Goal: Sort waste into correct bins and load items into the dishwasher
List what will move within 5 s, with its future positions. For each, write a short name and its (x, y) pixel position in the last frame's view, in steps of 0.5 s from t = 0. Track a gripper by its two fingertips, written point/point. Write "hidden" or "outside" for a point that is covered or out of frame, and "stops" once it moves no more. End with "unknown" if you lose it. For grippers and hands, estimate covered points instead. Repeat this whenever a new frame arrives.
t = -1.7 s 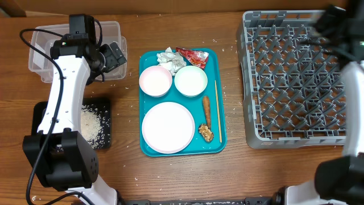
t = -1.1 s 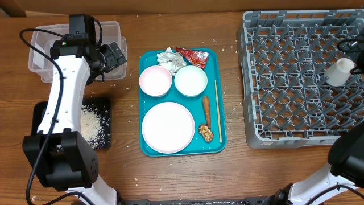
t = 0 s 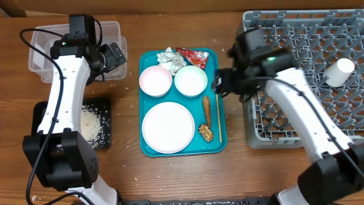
robot's left gripper: (97, 75)/(121, 60) (97, 75)/(121, 60) (97, 75)/(121, 60) (109, 82)/(131, 66) (179, 95)/(206, 92) (198, 104)/(227, 104) (198, 111)/(219, 108) (200, 109)/(214, 108) (199, 109)/(211, 107) stops
robot's right gripper: (212, 89)/(234, 89) (258, 65)/(288, 74) (319, 64)/(348, 83) stops

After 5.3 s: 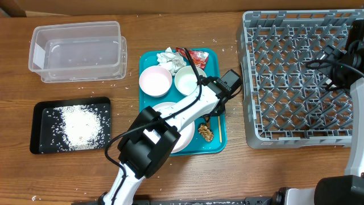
carrot: (207, 111) (206, 112) (205, 111) (189, 106) hidden (87, 120) (83, 124) stops
robot's left gripper: (202, 111)/(209, 110) (202, 113)/(207, 112) (203, 109)/(207, 109) (166, 100)/(171, 99) (109, 97)/(114, 94) (80, 123)/(83, 118) (75, 125)/(82, 115) (98, 117)/(105, 108) (178, 124)/(191, 120) (203, 142)/(217, 139) (196, 140)/(210, 136)

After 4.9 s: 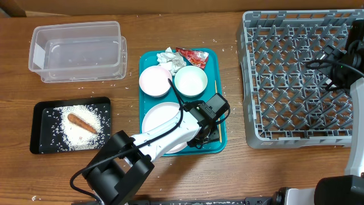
robot's left gripper: (198, 141)/(211, 137) (196, 140)/(210, 136) (197, 140)/(210, 136) (201, 139)/(210, 137) (200, 137)/(207, 135) (167, 120)/(174, 117) (101, 109)/(108, 103) (85, 119)/(92, 112) (87, 125)/(101, 112) (121, 107)/(149, 97) (151, 107)/(178, 103)

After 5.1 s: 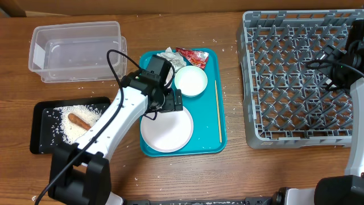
robot's left gripper: (151, 109)/(178, 105) (157, 114)/(172, 113) (169, 116)/(189, 118) (153, 113)/(181, 111) (122, 117)/(148, 107) (106, 123)/(131, 111) (102, 124)/(127, 110) stops
robot's right gripper: (320, 64)/(348, 83) (320, 64)/(348, 83) (320, 64)/(348, 83) (320, 64)/(348, 83) (320, 64)/(348, 83) (320, 61)/(349, 81) (279, 54)/(300, 72) (218, 93)/(240, 92) (209, 107)/(228, 103) (207, 110)/(226, 107) (200, 112)/(220, 109)

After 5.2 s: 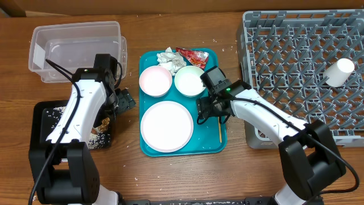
wooden chopstick: (218, 112) (218, 112) (216, 112) (214, 112) (225, 101) (246, 72) (266, 43) (257, 68) stops
robot's right gripper: (201, 112)/(220, 108) (201, 109)/(220, 106) (200, 112)/(218, 108) (209, 111)/(214, 110) (222, 98)/(222, 98) (270, 51)/(270, 51) (265, 44)/(267, 44) (252, 54)/(273, 54) (208, 56)/(231, 56) (177, 85)/(199, 74) (182, 92)/(198, 82)

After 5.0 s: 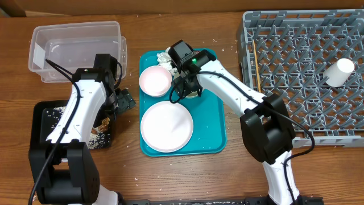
white bowl: (190, 83) (189, 84) (188, 85) (190, 85) (190, 85) (195, 83) (201, 80) (292, 27) (293, 22) (286, 28) (289, 30)
robot's right gripper: (182, 92)/(198, 82) (185, 95)/(202, 86) (174, 95)/(190, 85) (177, 98)/(188, 91) (178, 98)/(186, 93) (183, 98)/(184, 98) (190, 80)/(191, 80) (288, 18)/(288, 18) (291, 18)/(291, 18) (289, 22)/(289, 22) (303, 28)/(303, 28)

